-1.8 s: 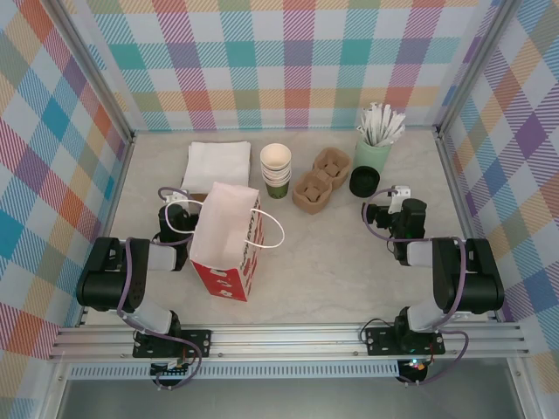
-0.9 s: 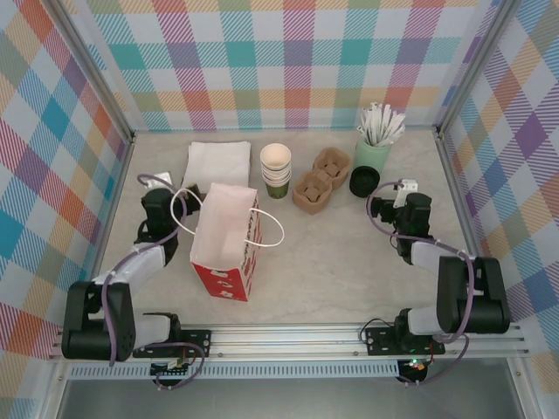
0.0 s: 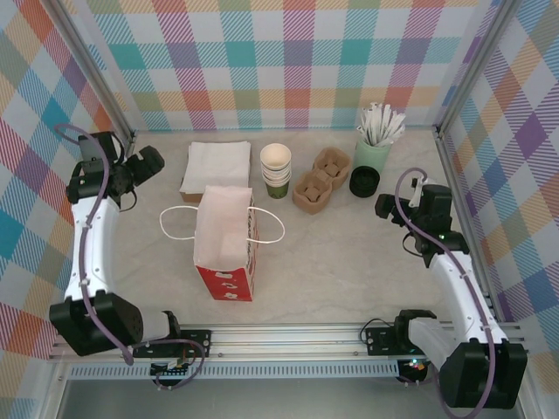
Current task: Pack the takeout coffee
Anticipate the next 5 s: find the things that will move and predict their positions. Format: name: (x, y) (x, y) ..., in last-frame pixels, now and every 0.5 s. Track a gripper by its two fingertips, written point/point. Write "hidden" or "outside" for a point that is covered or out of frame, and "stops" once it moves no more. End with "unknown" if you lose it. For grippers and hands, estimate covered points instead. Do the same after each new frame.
red patterned paper bag: (225, 243) (225, 243) (225, 243) (226, 242) (224, 235) (211, 208) (176, 177) (148, 144) (144, 142) (150, 154) (151, 160)
robot's left gripper: (130, 178)/(156, 160) (161, 187)/(191, 179) (186, 208)/(214, 207) (198, 212)/(214, 212) (206, 210)/(206, 210) (184, 179)/(184, 179) (149, 150)/(149, 150) (116, 119)/(116, 119) (114, 116)/(114, 116) (126, 126)/(126, 126) (121, 136)/(132, 135)
robot's right gripper: (383, 200)/(413, 207) (376, 202)/(404, 212) (376, 202)/(405, 213) (377, 202)/(405, 213) (377, 203)/(405, 214) (376, 204)/(404, 215) (378, 200)/(406, 211) (379, 199)/(408, 210) stops

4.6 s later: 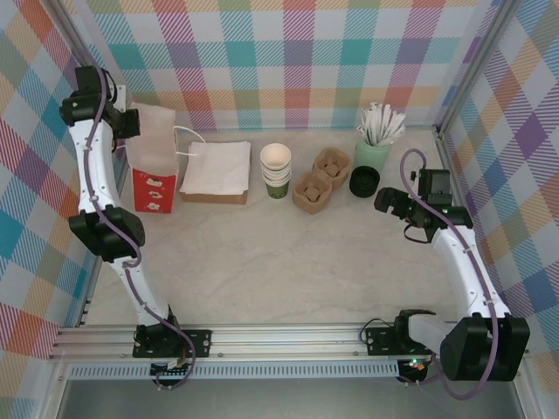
robot's left gripper: (128, 129)/(128, 129) (116, 136)/(130, 134) (94, 123)/(126, 116) (127, 133)/(156, 122) (210, 180)/(234, 172) (231, 217)/(253, 207) (239, 208)/(259, 195) (251, 163)/(269, 154) (259, 157)/(268, 153) (262, 155)/(264, 154) (262, 155)/(263, 155)
robot's right gripper: (381, 199)/(412, 210) (381, 201)/(412, 211) (381, 202)/(412, 213) (377, 199)/(406, 211) (372, 195)/(397, 210) (370, 197)/(391, 212) (365, 199)/(386, 213) stops

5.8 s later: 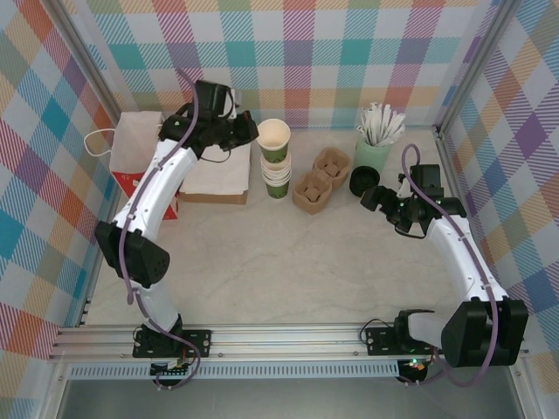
green paper cup: (273, 141) (278, 171) (284, 201) (293, 223) (296, 231) stops
robot's left gripper: (257, 133)/(257, 133) (256, 155)/(256, 155) (263, 197)/(263, 197) (279, 216)/(279, 216) (281, 222)/(284, 221) (264, 217)/(282, 215) (244, 210)/(268, 207) (238, 212)/(263, 209) stops
robot's right gripper: (364, 202)/(386, 216) (364, 202)/(386, 216) (364, 202)/(386, 216) (364, 203)/(386, 217) (365, 204)/(387, 218) (367, 203)/(385, 215) (377, 186)/(388, 196) (376, 178)/(383, 186) (375, 180)/(380, 187) (376, 181)/(378, 184) (377, 180)/(379, 182)

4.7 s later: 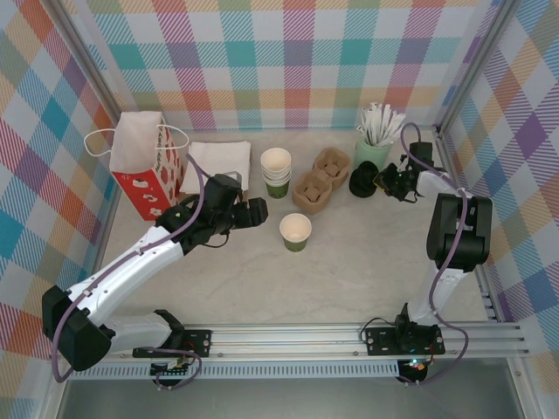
black cup lid: (367, 175) (369, 175) (363, 179) (350, 186) (338, 192) (319, 190) (301, 194) (307, 203) (312, 208) (316, 206) (318, 207)
robot's left gripper: (236, 212)/(262, 209) (240, 213)/(265, 210) (284, 200)/(306, 196) (318, 199)/(339, 195) (325, 199)/(338, 196) (320, 197)/(325, 196) (293, 193)/(298, 194) (305, 202)/(309, 205) (308, 201)/(313, 205) (307, 202)/(317, 211) (269, 187)/(297, 198)
robot's right gripper: (376, 183)/(378, 184) (379, 177)/(381, 179) (373, 193)/(375, 195) (353, 196)/(355, 198) (344, 200)/(346, 202) (347, 199)/(352, 203) (341, 187)/(352, 196) (328, 183)/(336, 200) (316, 187)/(323, 202) (317, 191)/(318, 194) (319, 200)/(320, 202)

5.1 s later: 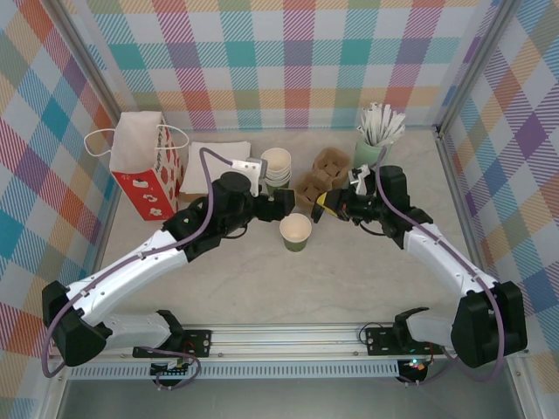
black cup lid: (319, 207) (309, 202) (305, 201) (303, 201) (301, 202) (301, 199) stops
robot's left gripper: (263, 188)/(291, 193) (276, 204)/(297, 191) (288, 208)/(304, 189) (293, 206)/(305, 187) (289, 210)/(303, 190) (292, 208)/(303, 188) stops
robot's right gripper: (319, 201)/(320, 203) (310, 200)/(311, 200) (304, 201)/(304, 201) (301, 202)/(302, 202) (302, 202)/(303, 202) (302, 200)/(303, 200) (302, 197)/(302, 197) (301, 196)/(302, 196) (298, 203)/(302, 203) (297, 205)/(304, 203) (293, 201)/(298, 199)

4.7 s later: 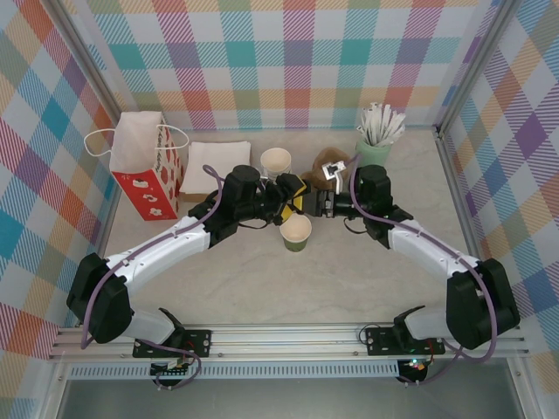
black cup lid: (298, 197) (298, 198) (298, 199) (297, 199) (294, 198) (294, 198) (293, 200) (291, 207) (295, 219) (296, 224) (295, 226)
robot's left gripper: (295, 206)/(304, 188) (295, 206)/(305, 188) (295, 207)/(305, 189) (296, 208)/(305, 190) (294, 207)/(303, 189) (294, 206)/(304, 188) (288, 208)/(300, 192) (279, 210)/(297, 201) (282, 216)/(304, 214) (282, 222)/(303, 222) (285, 224)/(305, 224)
robot's right gripper: (294, 202)/(301, 201) (293, 202)/(297, 200) (293, 202)/(297, 201) (293, 204)/(298, 203) (289, 202)/(294, 201) (288, 202)/(292, 201) (295, 207)/(303, 203) (329, 209)/(354, 208) (348, 220)/(380, 221) stops

